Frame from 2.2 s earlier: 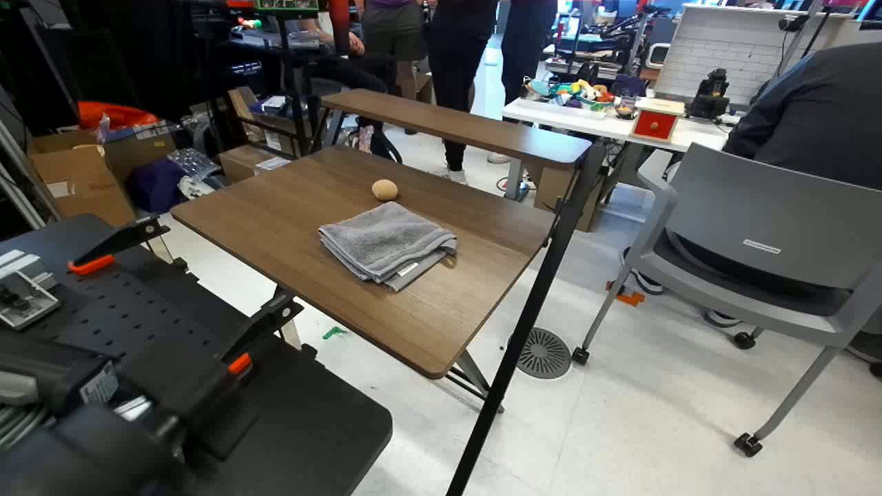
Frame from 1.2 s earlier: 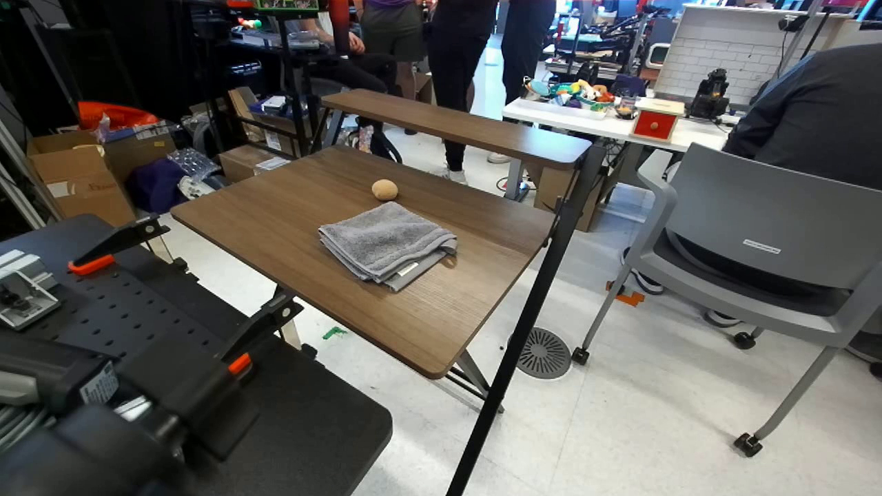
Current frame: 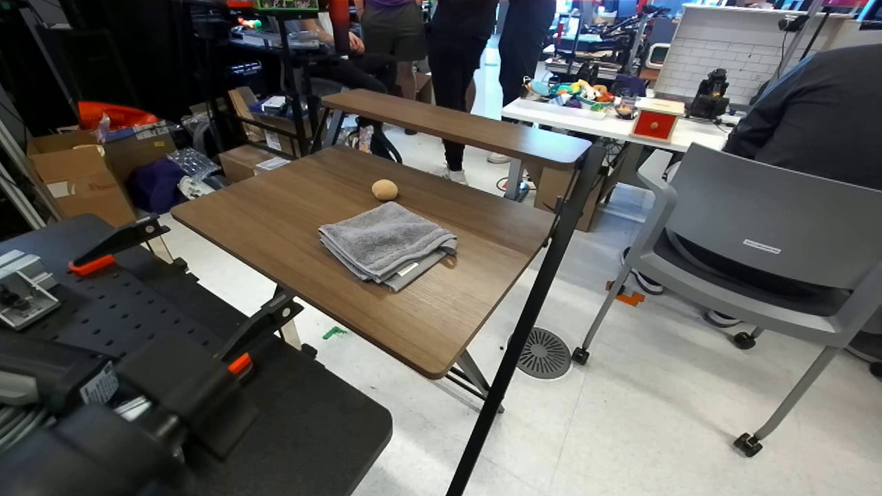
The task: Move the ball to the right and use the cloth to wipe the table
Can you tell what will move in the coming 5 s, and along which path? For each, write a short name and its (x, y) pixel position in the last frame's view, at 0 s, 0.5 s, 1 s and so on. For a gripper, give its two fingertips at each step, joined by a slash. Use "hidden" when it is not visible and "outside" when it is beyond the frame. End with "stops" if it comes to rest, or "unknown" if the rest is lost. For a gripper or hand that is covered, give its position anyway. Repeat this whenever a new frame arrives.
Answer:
gripper: outside outside outside (12, 120)/outside (147, 91)/(107, 72) (219, 73)/(185, 54) (343, 118)/(317, 97) (336, 119)/(310, 97) (351, 115)/(332, 89) (394, 117)/(376, 96) (400, 162)/(383, 144)

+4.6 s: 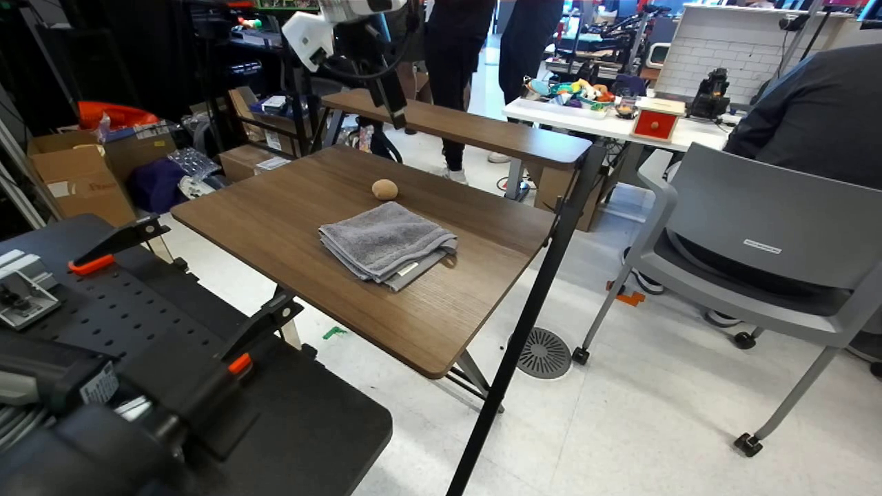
tan egg-shaped ball: (384, 190) (384, 190) (384, 190) (385, 189) (398, 169) (443, 139) (478, 204) (477, 223) stops
gripper: (401, 126)/(382, 106) (398, 168)/(381, 149) (396, 186)/(381, 167) (395, 200)/(384, 185) (405, 175)/(402, 171) (454, 145)/(452, 142) (501, 215)/(499, 212) (486, 240)/(483, 233) (486, 188)/(473, 170) (427, 195)/(412, 178) (362, 204)/(347, 179)

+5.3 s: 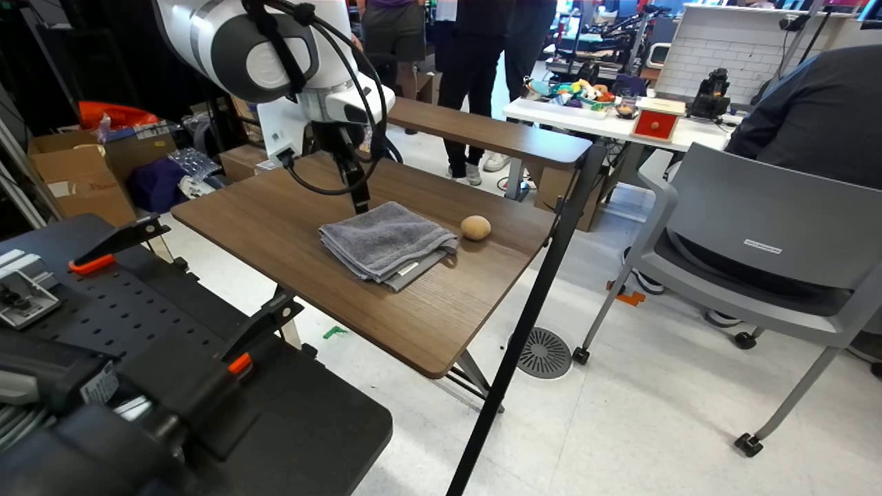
folded gray cloth: (387, 244) (387, 244) (387, 244) (382, 244) (374, 245) (325, 222) (331, 218) (376, 209) (372, 193) (340, 177) (374, 185)
gripper: (362, 210)/(348, 182) (393, 217)/(380, 193) (391, 223)/(377, 204) (389, 238)/(377, 215) (377, 271)/(366, 245) (318, 242)/(307, 216) (329, 243)/(318, 217) (374, 237)/(365, 213) (404, 226)/(397, 202) (344, 202)/(335, 179) (371, 209)/(364, 185)

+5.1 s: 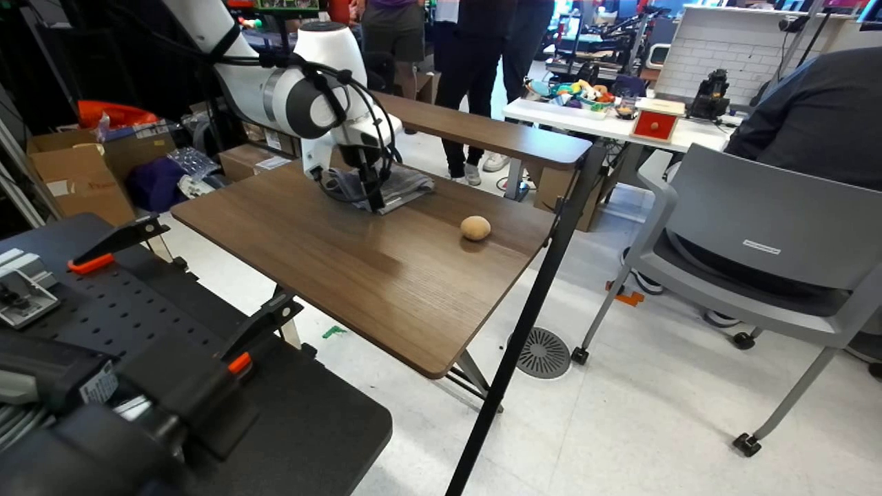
folded gray cloth: (379, 186) (338, 188) (295, 198) (324, 219) (297, 222) (258, 220) (321, 243) (353, 262) (399, 282) (382, 270) (356, 239)
gripper: (380, 213)/(373, 188) (359, 215)/(346, 190) (285, 222)/(267, 198) (346, 254)/(329, 230) (303, 251)/(282, 228) (263, 246)/(241, 224) (340, 281)/(324, 256) (351, 290)/(336, 265) (404, 312)/(395, 285) (399, 313)/(388, 286) (306, 254)/(296, 230)

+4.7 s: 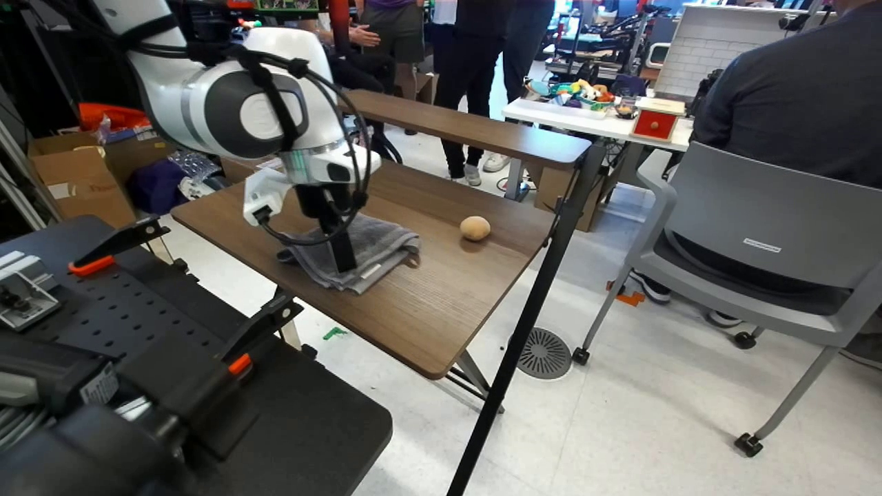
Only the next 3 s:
folded gray cloth: (350, 251) (360, 229) (371, 208) (311, 189) (348, 190) (347, 192) (338, 194)
gripper: (351, 282)/(341, 257) (321, 246)/(312, 221) (370, 234)/(363, 208) (310, 214)/(301, 190) (349, 214)/(341, 190) (352, 216)/(342, 191) (336, 190)/(322, 166)

